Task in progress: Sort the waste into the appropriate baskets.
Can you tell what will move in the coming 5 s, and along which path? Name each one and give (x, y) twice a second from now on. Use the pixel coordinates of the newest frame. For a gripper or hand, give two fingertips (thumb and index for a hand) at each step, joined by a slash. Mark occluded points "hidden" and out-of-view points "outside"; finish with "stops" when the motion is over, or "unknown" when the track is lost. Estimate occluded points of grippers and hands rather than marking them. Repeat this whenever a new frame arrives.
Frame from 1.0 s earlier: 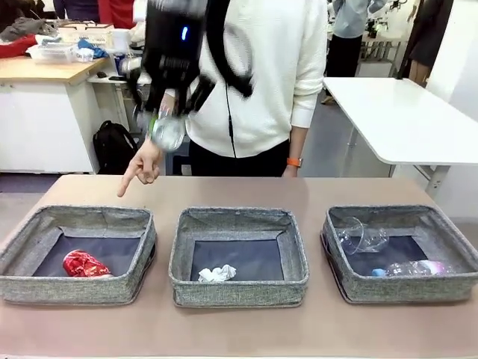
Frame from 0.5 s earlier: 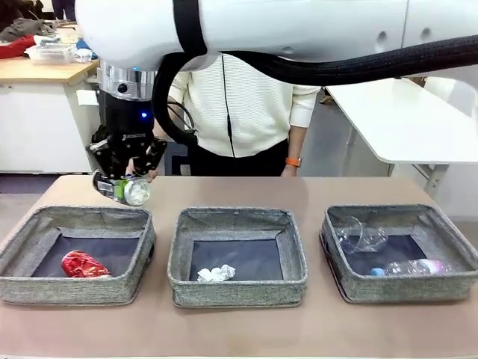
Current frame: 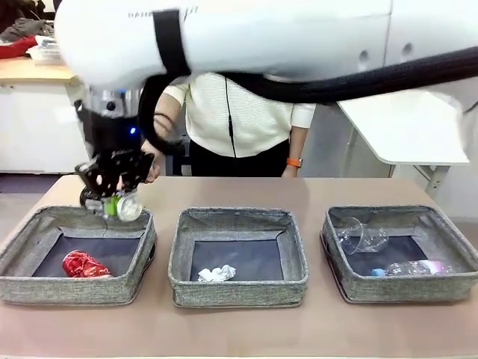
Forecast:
black drink can: (111, 204) (97, 211) (102, 225) (120, 245) (123, 249) stops
crushed red can: (87, 267) (87, 267) (83, 269) (78, 271) stops
hand on the left: (146, 177)/(116, 194) (146, 177)/(119, 194) (146, 177)/(119, 193) (146, 176)/(119, 192) (152, 179)/(130, 194) (160, 182)/(144, 197) (167, 186)/(158, 199) (174, 186)/(167, 200) (190, 186)/(184, 200) (194, 186)/(188, 200) (194, 186)/(188, 200)
hand on the right: (280, 190)/(285, 204) (279, 188)/(283, 203) (277, 187)/(281, 201) (273, 186)/(278, 201) (269, 186)/(274, 201) (265, 187)/(270, 201) (261, 187)/(266, 201) (262, 188)/(267, 202) (274, 190)/(279, 204) (278, 191)/(283, 205) (279, 192)/(284, 205)
robot's left gripper: outside outside outside outside outside outside outside outside (61, 122)/(56, 183) (19, 95)/(23, 156) (14, 90)/(19, 150)
robot's right gripper: (127, 203)/(113, 208) (102, 217)/(90, 224) (108, 204)/(81, 222) (108, 203)/(81, 221) (118, 191)/(84, 212) (202, 164)/(155, 171) (255, 184)/(206, 183) (274, 169)/(233, 141) (367, 119)/(373, 51) (464, 142)/outside (447, 177)/(470, 114)

